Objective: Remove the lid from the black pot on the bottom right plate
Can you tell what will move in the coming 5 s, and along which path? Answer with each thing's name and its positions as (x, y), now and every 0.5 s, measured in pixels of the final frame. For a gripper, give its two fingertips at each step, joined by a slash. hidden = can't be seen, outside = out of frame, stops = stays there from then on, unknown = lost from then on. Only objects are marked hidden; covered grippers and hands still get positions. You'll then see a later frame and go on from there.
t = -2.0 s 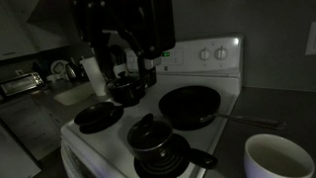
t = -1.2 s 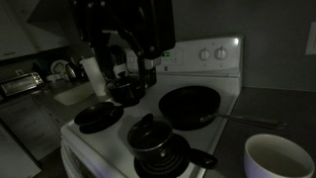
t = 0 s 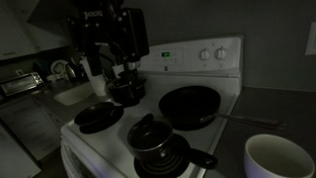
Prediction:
gripper: (134, 82)/(101, 75) (148, 104)/(117, 99) (165, 123)/(138, 118) (164, 124)/(138, 121) (160, 124)/(135, 121) (157, 124)/(133, 121) (157, 124)/(132, 121) (167, 116)/(143, 116) (163, 117)/(139, 117) (161, 120)/(136, 120) (164, 123)/(140, 125)

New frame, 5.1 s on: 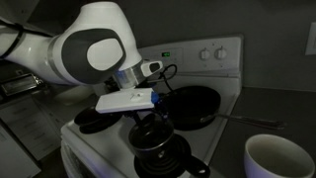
glass lid with black knob: (151, 133) (152, 133) (152, 133) (152, 133) (153, 133) (153, 133) (152, 130) (147, 119) (135, 102) (118, 105) (117, 121)
gripper: (164, 122)/(141, 124) (167, 119)/(143, 123) (166, 118)/(142, 119) (167, 123)/(143, 122) (163, 124)/(147, 123) (159, 123)/(149, 123) (158, 122)/(148, 122) (160, 113)/(149, 114) (140, 94)/(131, 95) (122, 97)/(114, 98) (122, 113)/(114, 114)

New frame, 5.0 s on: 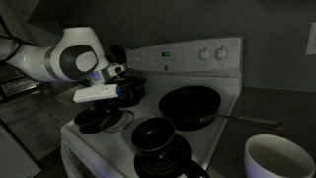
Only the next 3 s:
glass lid with black knob: (117, 121) (120, 129) (123, 131) stops
gripper: (122, 113)/(114, 114) (124, 123)/(116, 124) (128, 124)/(120, 125) (127, 125)/(119, 125) (126, 125)/(118, 126) (128, 126)/(113, 127) (122, 113)/(103, 116)

